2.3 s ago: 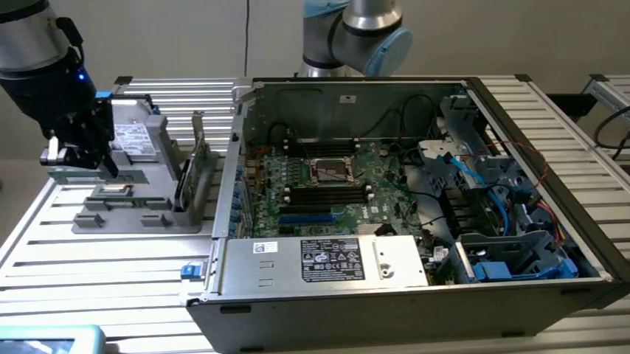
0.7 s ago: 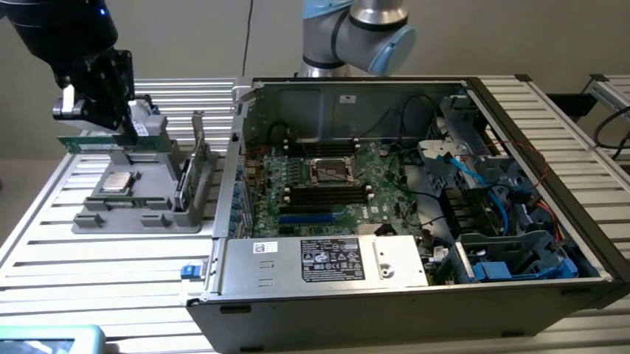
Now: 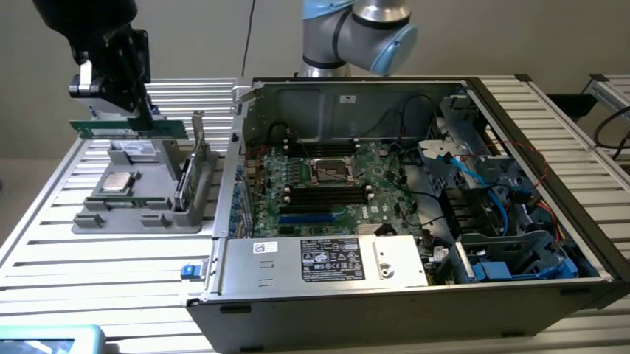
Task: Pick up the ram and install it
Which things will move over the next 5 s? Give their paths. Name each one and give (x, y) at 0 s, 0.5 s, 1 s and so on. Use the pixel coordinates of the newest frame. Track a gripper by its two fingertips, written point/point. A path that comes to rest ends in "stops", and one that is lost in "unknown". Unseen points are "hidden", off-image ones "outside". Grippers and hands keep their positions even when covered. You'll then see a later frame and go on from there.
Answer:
green RAM stick: (129, 130) (144, 123) (163, 122) (182, 121) (201, 120) (220, 120) (240, 120) (259, 120) (279, 120) (296, 118) (309, 116)
gripper: (143, 128)/(143, 130) (158, 121)/(158, 122) (177, 119)/(177, 121) (197, 119)/(196, 120) (216, 118)/(216, 120) (236, 118)/(236, 119) (255, 118)/(255, 119) (274, 119)/(274, 120) (293, 118)/(293, 120) (311, 116)/(311, 117) (324, 114)/(324, 115)

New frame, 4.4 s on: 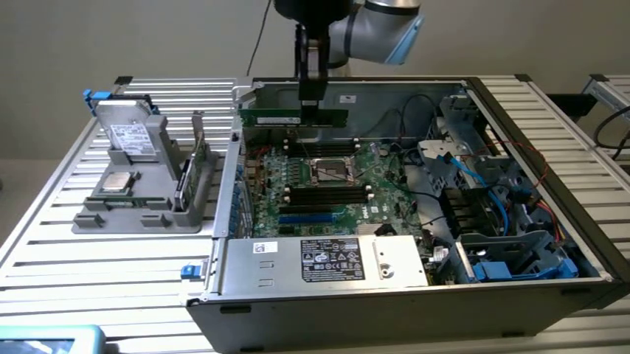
green RAM stick: (293, 118) (306, 117) (316, 115) (323, 113) (326, 112) (328, 112) (330, 113) (331, 114) (332, 116) (331, 119) (331, 122)
gripper: (308, 116)/(308, 118) (322, 114)/(322, 115) (330, 113)/(330, 114) (337, 111)/(337, 113) (340, 110)/(340, 111) (341, 109)/(341, 111) (344, 110)/(344, 111) (345, 112)/(345, 113) stops

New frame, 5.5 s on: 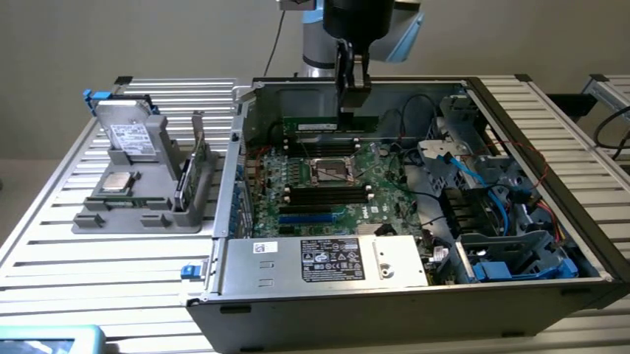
green RAM stick: (331, 125) (331, 129) (331, 132) (332, 134) (331, 137) (331, 141) (331, 146) (331, 150) (330, 157) (330, 166) (330, 169)
gripper: (344, 122)/(344, 123) (344, 127)/(344, 128) (344, 131)/(344, 132) (345, 131)/(345, 132) (344, 134)/(344, 135) (344, 138)/(344, 140) (343, 143)/(343, 144) (342, 147)/(343, 148) (342, 152)/(342, 153) (342, 161)/(342, 162) (342, 168)/(342, 169)

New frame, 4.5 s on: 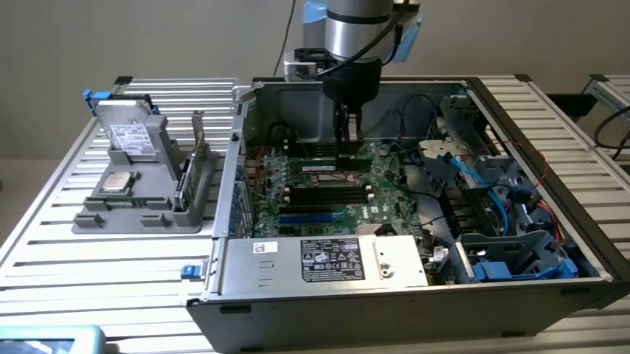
green RAM stick: (330, 166) (330, 169) (331, 172) (331, 174) (331, 176) (331, 177) (331, 178) (331, 180) (331, 182) stops
gripper: (342, 161)/(342, 162) (342, 168)/(342, 169) (342, 169)/(342, 170) (341, 172)/(341, 173) (341, 174)/(341, 175) (341, 175)/(342, 176) (342, 176)/(342, 177) (342, 178)/(342, 179) (342, 180)/(343, 181) stops

